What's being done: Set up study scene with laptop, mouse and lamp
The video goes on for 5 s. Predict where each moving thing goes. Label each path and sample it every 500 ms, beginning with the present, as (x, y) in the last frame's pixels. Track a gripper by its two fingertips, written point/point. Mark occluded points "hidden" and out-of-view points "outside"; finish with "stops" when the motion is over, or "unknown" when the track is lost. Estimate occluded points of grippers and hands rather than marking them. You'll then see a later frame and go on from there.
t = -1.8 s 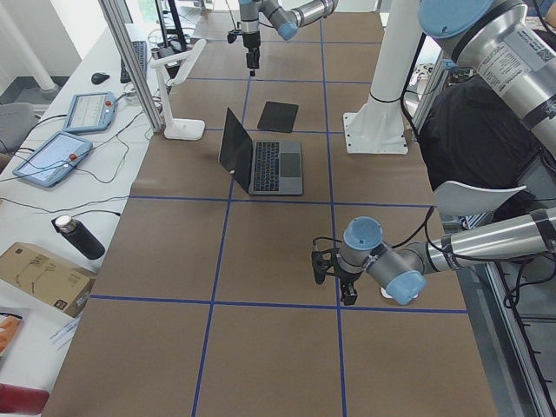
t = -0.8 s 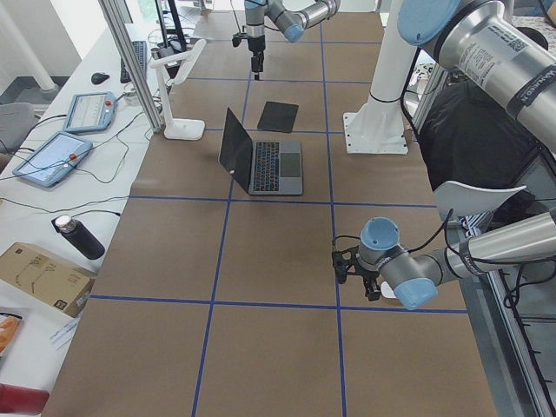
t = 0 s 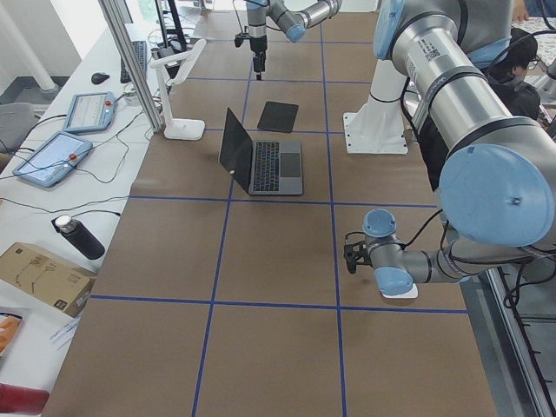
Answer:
robot's left gripper: (384, 288)/(378, 263) (391, 290)/(386, 266) (395, 295)/(391, 270) (398, 299)/(395, 274) (400, 299)/(397, 275) (401, 301)/(399, 277) (404, 303)/(402, 279) (406, 296)/(405, 280) (407, 289)/(405, 273) (406, 247)/(402, 232) (383, 198)/(379, 184)

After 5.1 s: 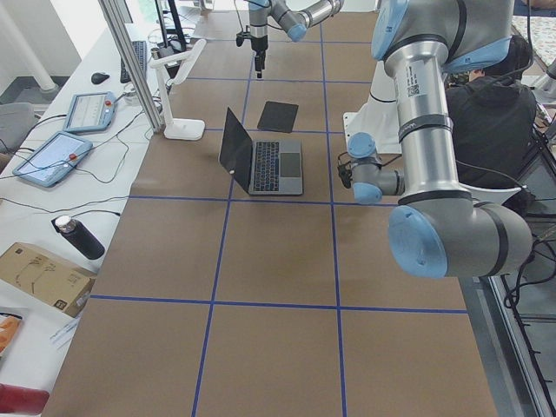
white computer mouse: hidden (326, 122) (311, 115) (287, 104) (281, 106) (277, 108) (277, 110) (276, 112) (277, 115) (277, 116) hidden
robot's left gripper: (377, 190)/(372, 177) (343, 141)/(338, 130) (319, 118)/(315, 108) (293, 110)/(289, 101) (283, 112)/(281, 103) (282, 116)/(282, 108) (281, 116)/(280, 108) (281, 119)/(281, 112) (282, 120)/(282, 112) (282, 118)/(281, 108) (280, 120)/(279, 108)
robot's right gripper: (261, 79)/(263, 70) (257, 65)/(259, 56) (264, 46)/(265, 38) (273, 28)/(273, 19) stops

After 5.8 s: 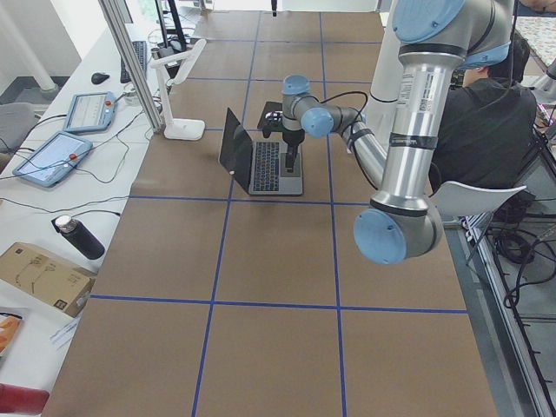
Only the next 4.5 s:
robot's left gripper: (289, 173)/(294, 157) (262, 246)/(271, 223) (231, 307)/(242, 277) (229, 307)/(236, 276) (231, 304)/(238, 273) (242, 307)/(248, 277) stops

